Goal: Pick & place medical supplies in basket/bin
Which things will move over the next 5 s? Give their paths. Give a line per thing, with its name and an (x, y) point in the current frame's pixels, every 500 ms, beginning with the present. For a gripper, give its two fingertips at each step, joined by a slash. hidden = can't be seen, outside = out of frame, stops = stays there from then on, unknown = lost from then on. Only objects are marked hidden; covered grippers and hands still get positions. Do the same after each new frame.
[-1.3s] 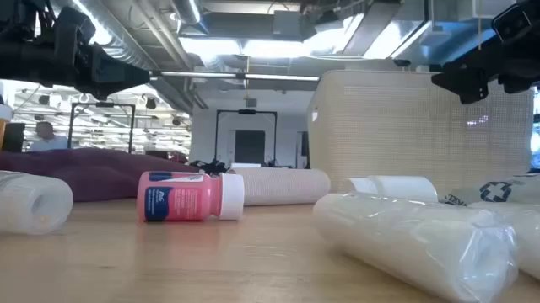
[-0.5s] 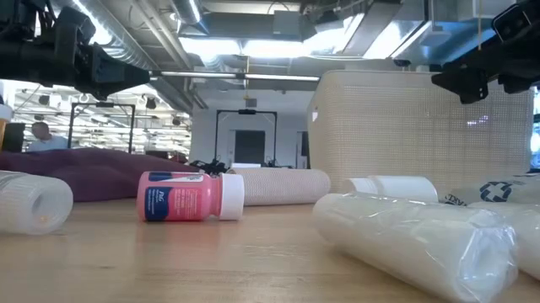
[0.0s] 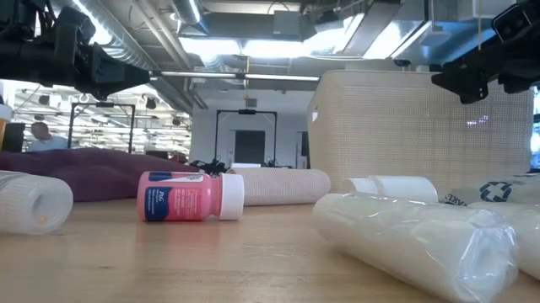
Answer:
robot's right gripper: (462, 70)/(432, 87) (462, 70)/(432, 87) (462, 70)/(432, 87) (462, 70)/(432, 87) (462, 70)/(432, 87) (461, 66)/(432, 90) (461, 31)/(431, 64) (458, 29)/(429, 62) (410, 8)/(400, 44) (490, 94)/(513, 99) outside

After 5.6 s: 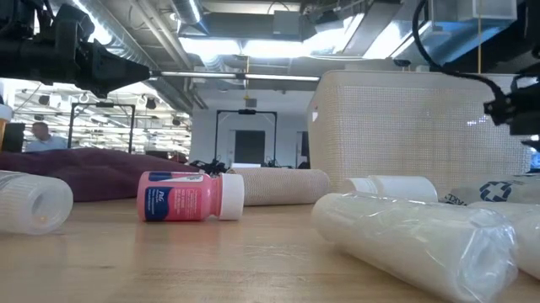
beige elastic bandage roll: hidden hidden (487, 122) (381, 3) (403, 69) hidden hidden hidden hidden hidden hidden
robot's right gripper: outside outside (495, 137)/(500, 140) (361, 4)/(368, 11) (385, 86)/(395, 86) (353, 140)/(363, 144) (350, 183)/(361, 186) (335, 175)/(356, 181) (342, 120)/(363, 129) outside/(347, 23) outside

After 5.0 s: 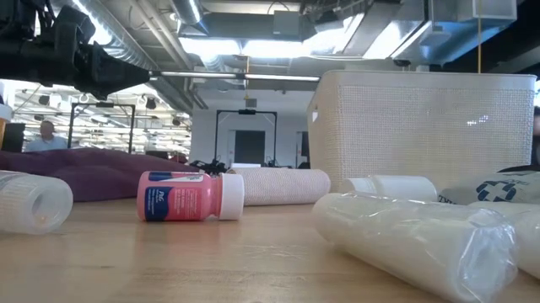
beige elastic bandage roll: (278, 186) (278, 186) (281, 186) (281, 169) (259, 84) (284, 43) (340, 31) hidden hidden hidden hidden
robot's right gripper: outside (261, 116)/(250, 107) (268, 191)/(255, 174) (277, 204)/(269, 194) (239, 106)/(234, 112) (251, 4)/(254, 9) (330, 37)/(338, 37) (349, 121)/(358, 120) (336, 159)/(346, 160) (332, 160)/(346, 162) (327, 159)/(351, 163)

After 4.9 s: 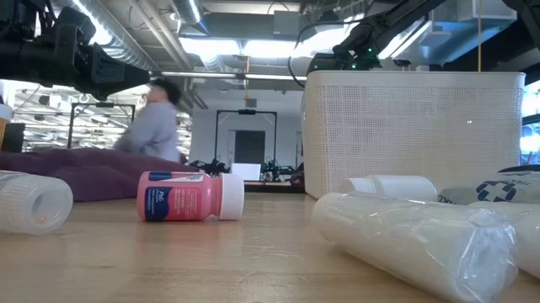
robot's right gripper: (328, 159)/(351, 163) (345, 156)/(368, 156) (387, 164)/(410, 157) (405, 188)/(426, 179) (358, 189)/(379, 189) (360, 168)/(380, 165) (357, 96)/(376, 91) (389, 11)/(403, 28) outside outside outside

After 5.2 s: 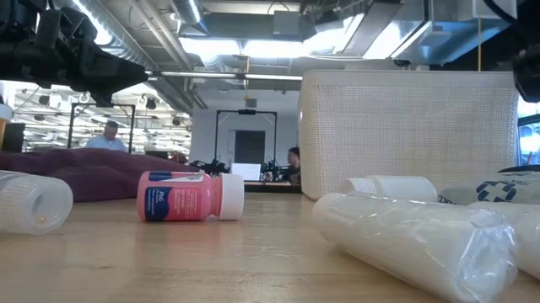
first aid pouch with cross pattern: (503, 194) (503, 194) (488, 193) (498, 192) (499, 167) (481, 101) (428, 22) (398, 8) (418, 72) hidden hidden
white pill bottle: (390, 195) (390, 195) (353, 196) stops
robot's right gripper: outside outside outside outside outside (517, 76)/(517, 76) outside outside (413, 50)/(413, 50) (428, 105)/(428, 105) (437, 140)/(437, 140)

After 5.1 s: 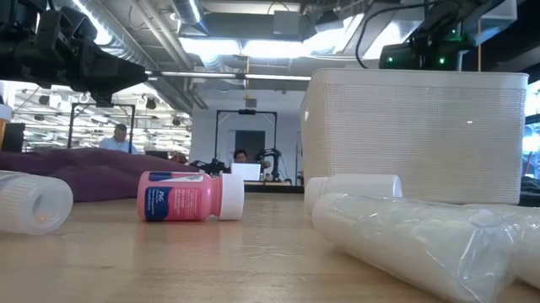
robot's left gripper: (147, 78)/(144, 73) (147, 78)/(144, 73) (147, 78)/(144, 73) (148, 76)/(146, 71) (141, 35)/(124, 20) (143, 40)/(119, 21) (32, 97)/(5, 74) (33, 112)/(12, 97) (49, 116)/(29, 100) (69, 117)/(51, 102) (28, 117)/(10, 99)
robot's right gripper: (439, 146)/(439, 146) (424, 149)/(433, 147) (392, 118)/(406, 116) (326, 9)/(325, 26) (390, 19)/(369, 48) (380, 45)/(364, 68) (381, 48)/(364, 68) (375, 52)/(360, 71) (376, 52)/(360, 71) (380, 64)/(364, 81) (380, 64)/(364, 81)

